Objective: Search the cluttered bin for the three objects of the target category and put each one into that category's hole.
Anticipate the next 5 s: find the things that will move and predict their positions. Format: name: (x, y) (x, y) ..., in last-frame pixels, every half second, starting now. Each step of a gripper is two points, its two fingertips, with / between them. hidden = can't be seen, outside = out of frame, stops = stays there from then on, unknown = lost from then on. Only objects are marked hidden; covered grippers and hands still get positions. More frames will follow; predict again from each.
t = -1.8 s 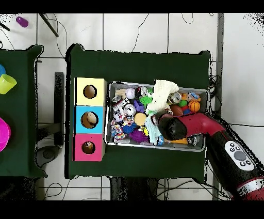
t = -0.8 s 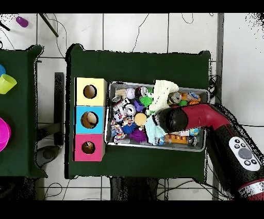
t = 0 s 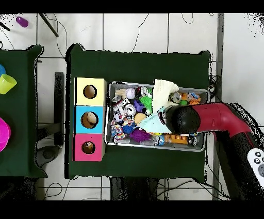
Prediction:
light blue cloth: (157, 121) (158, 122) (156, 123) (147, 124) (142, 124) (141, 124) (142, 124) (142, 124) (144, 124) (145, 121) (146, 121)
gripper: (169, 112)/(169, 112) (170, 115)/(170, 115) (168, 119)/(168, 119) (157, 123)/(157, 123) (137, 127)/(137, 127) (133, 129)/(133, 129) (133, 130)/(139, 126) (134, 129)/(140, 125) (138, 128)/(145, 125) (142, 121)/(149, 118) (147, 115)/(154, 112)

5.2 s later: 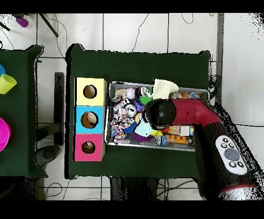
gripper: (150, 116)/(158, 113) (155, 114)/(164, 112) (161, 114)/(170, 113) (157, 108)/(165, 107) (150, 99)/(158, 98) (151, 95)/(159, 94) (156, 93)/(164, 92) (163, 96)/(171, 95) (163, 94)/(170, 93) (163, 94)/(169, 93) (165, 94)/(165, 94)

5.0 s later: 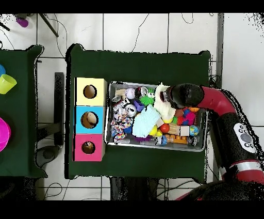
cream knitted cloth: (166, 102) (167, 100) (170, 102) (169, 107) (163, 112) (156, 105) (153, 102) (155, 102) (155, 102) (153, 103) (153, 104)
gripper: (165, 94)/(165, 94) (166, 97)/(166, 97) (171, 98)/(171, 98) (170, 105)/(170, 105) (164, 109)/(164, 109) (152, 99)/(152, 99) (148, 99)/(155, 96) (150, 96)/(157, 93) (149, 96)/(157, 94) (148, 102)/(156, 99) (154, 107)/(163, 104)

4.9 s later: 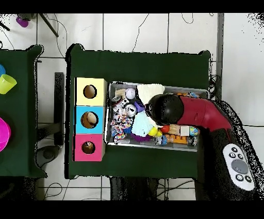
crushed silver can: (192, 141) hidden hidden (192, 141) (192, 141) (192, 141) (192, 141) (192, 141) (192, 141) (190, 141) (185, 140)
orange toy block: (178, 139) (178, 139) (178, 139) (178, 139) (178, 139) (178, 139) (178, 139) (178, 139) (178, 139) (176, 139) (172, 139)
gripper: (155, 107)/(163, 104) (143, 98)/(151, 94) (142, 99)/(150, 96) (171, 106)/(179, 104) (199, 120)/(207, 120) (192, 120)/(200, 120) (182, 125)/(190, 124) (185, 131)/(193, 130) (192, 138)/(199, 137) (184, 144)/(191, 143) (178, 144)/(186, 143)

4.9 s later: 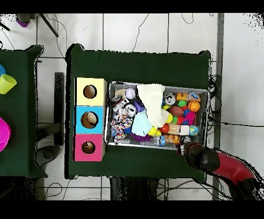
crushed silver can: (185, 140) (184, 140) (184, 140) (180, 138) (178, 137) hidden hidden hidden (177, 138) (176, 140) (176, 140)
orange toy block: (172, 139) (170, 139) (170, 139) (167, 137) stops
gripper: (179, 145)/(186, 144) (178, 144)/(185, 143) (178, 144)/(185, 143) (175, 141)/(183, 139) (172, 137)/(179, 135) (172, 137)/(179, 135) (172, 137)/(179, 135) (172, 135)/(179, 133) (176, 133)/(184, 131) (178, 131)/(185, 128) (177, 130)/(185, 128)

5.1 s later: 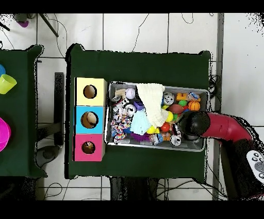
crushed silver can: (176, 140) (175, 140) (175, 140) (175, 140) (175, 140) (175, 140) (175, 141) (174, 141) (170, 141) (168, 141) (168, 141)
orange toy block: (165, 136) (165, 137) (165, 138) (165, 138) (165, 138) (165, 138) (165, 138) (164, 138) (161, 138) stops
gripper: (177, 130)/(185, 127) (173, 127)/(181, 125) (170, 126)/(177, 124) (170, 125)/(177, 124) (173, 124)/(180, 122) (176, 125)/(183, 122) (179, 126)/(186, 125) (179, 126)/(186, 125) (176, 129)/(183, 128) (174, 133)/(181, 131) (175, 132)/(180, 131)

